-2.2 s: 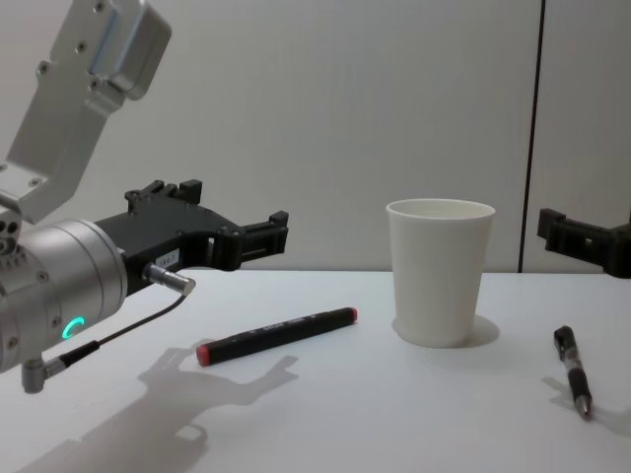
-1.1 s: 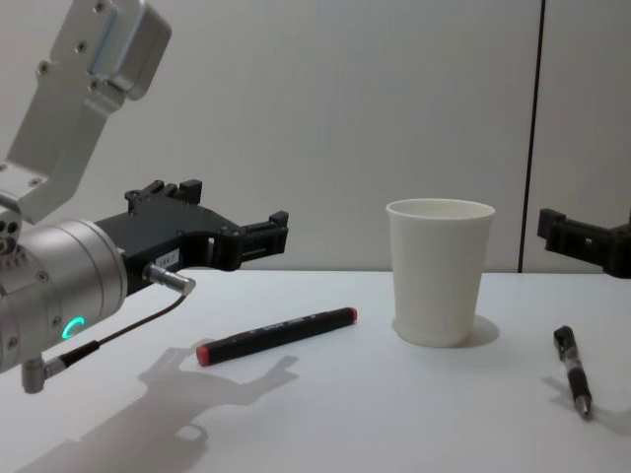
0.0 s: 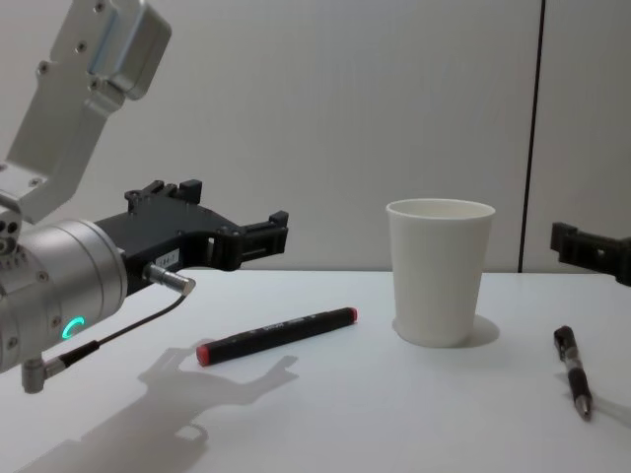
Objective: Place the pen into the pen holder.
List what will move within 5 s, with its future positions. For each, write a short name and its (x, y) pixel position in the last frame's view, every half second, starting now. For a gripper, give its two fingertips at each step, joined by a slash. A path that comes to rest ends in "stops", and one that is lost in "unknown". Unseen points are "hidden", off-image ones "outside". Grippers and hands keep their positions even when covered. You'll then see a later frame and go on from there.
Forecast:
black ballpoint pen: (574, 372) (574, 372) (574, 372) (574, 372) (574, 372) (574, 372) (574, 372) (574, 372) (574, 372) (575, 356) (576, 335)
right gripper: (558, 236)/(629, 227) (571, 254)/(629, 244) (570, 274)/(629, 262) (557, 296)/(619, 284) (541, 315)/(592, 305) (527, 334)/(571, 323) (517, 348)/(557, 337) (519, 353)/(552, 342) (534, 352)/(550, 343) (541, 336)/(555, 329) (547, 317)/(560, 311)

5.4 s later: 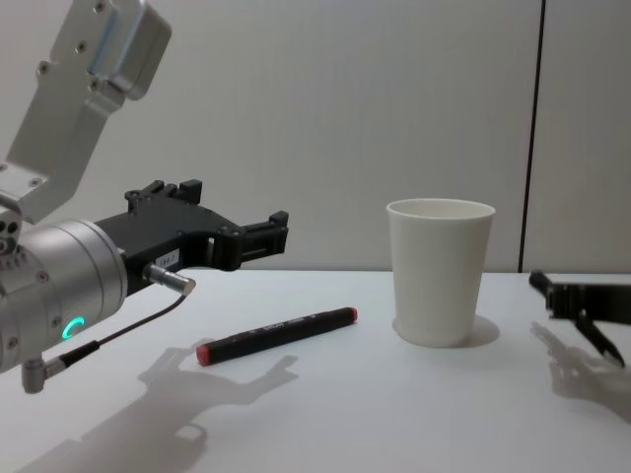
black ballpoint pen: (577, 318) (589, 234) (588, 140) (556, 86) (507, 91) (457, 95) (430, 112) (425, 149) (425, 193) (426, 237) (427, 247)
right gripper: (552, 302)/(565, 297) (564, 216)/(576, 211) (566, 122)/(578, 117) (537, 66)/(550, 61) (488, 71)/(502, 67) (439, 77)/(455, 72) (412, 94)/(428, 89) (401, 108)/(427, 103) (390, 113)/(433, 109) (380, 118)/(439, 115) (409, 112)/(475, 114)

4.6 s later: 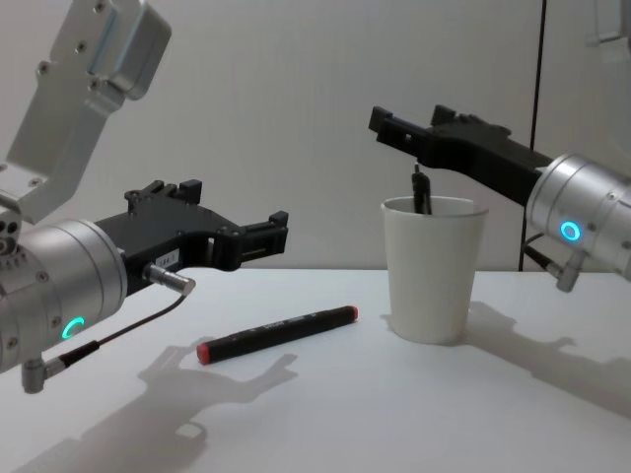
left gripper: (193, 189)/(280, 221) (193, 189)/(280, 221) (193, 189)/(280, 221) (193, 189)/(280, 221) (193, 189)/(280, 221) (193, 189)/(280, 221) (193, 189)/(280, 221) (190, 195)/(274, 226) (184, 206)/(263, 238) (180, 228)/(252, 263) (189, 256)/(250, 292)
right gripper: (378, 119)/(441, 116) (417, 110)/(484, 114) (457, 102)/(527, 111) (493, 106)/(568, 119) (514, 160)/(597, 164) (536, 205)/(622, 199) (545, 222)/(629, 212) stops

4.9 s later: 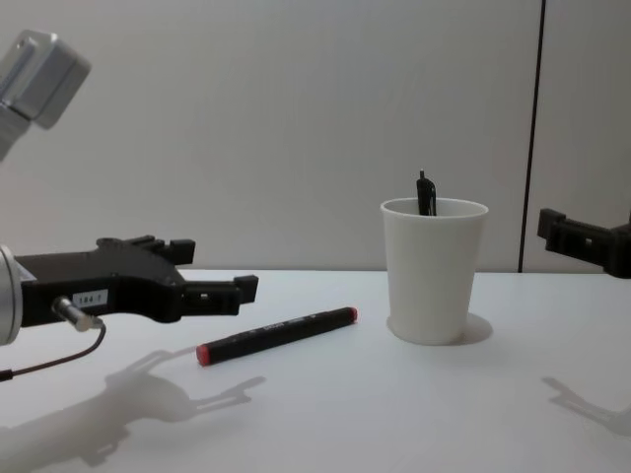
left gripper: (187, 251)/(250, 288) (194, 273)/(250, 309) (201, 291)/(254, 326) (207, 303)/(257, 338) (213, 315)/(260, 350) (217, 322)/(262, 355) (224, 328)/(262, 357) (228, 330)/(262, 356) (235, 330)/(263, 352) (242, 333)/(262, 349) (241, 327)/(257, 341)

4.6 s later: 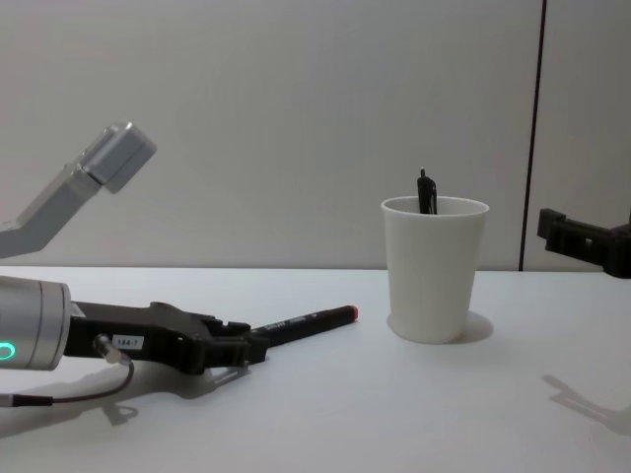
black marker with red ends: (278, 333) (275, 325) (270, 308) (274, 246) (297, 179) (391, 130) (459, 101) (500, 85) (519, 88) (526, 95) (528, 97)
left gripper: (244, 333)/(262, 349) (241, 326)/(256, 339) (235, 309)/(248, 320) (239, 248)/(253, 260) (261, 182)/(276, 196) (343, 139)/(360, 154) (406, 115)/(423, 129) (443, 105)/(459, 117) (459, 111)/(476, 120) (465, 117)/(482, 127) (467, 119)/(484, 129)
right gripper: (546, 223)/(629, 213) (546, 223)/(629, 213) (546, 223)/(629, 213) (546, 223)/(629, 213) (546, 223)/(629, 213) (546, 223)/(629, 213) (546, 223)/(629, 213) (546, 223)/(629, 213) (546, 223)/(629, 213) (546, 223)/(629, 215) (560, 212)/(629, 216)

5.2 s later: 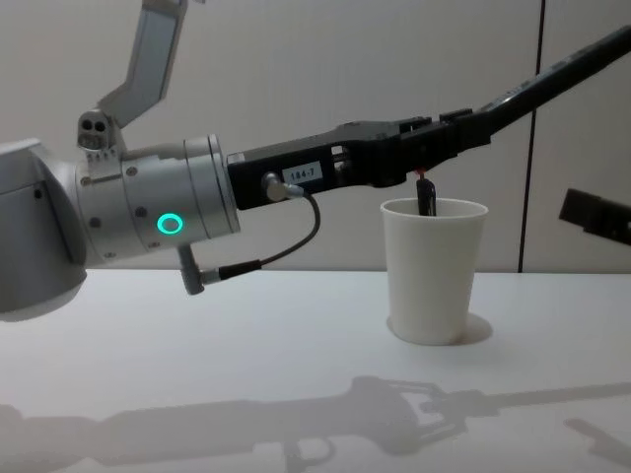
right gripper: (569, 205)/(629, 216) (597, 168)/(629, 213) (606, 122)/(629, 205) (580, 87)/(595, 185) (574, 56)/(590, 163) (578, 25)/(592, 133) (575, 16)/(592, 121) (567, 9)/(587, 114) (559, 8)/(581, 107) (560, 24)/(577, 91) (566, 44)/(577, 78)

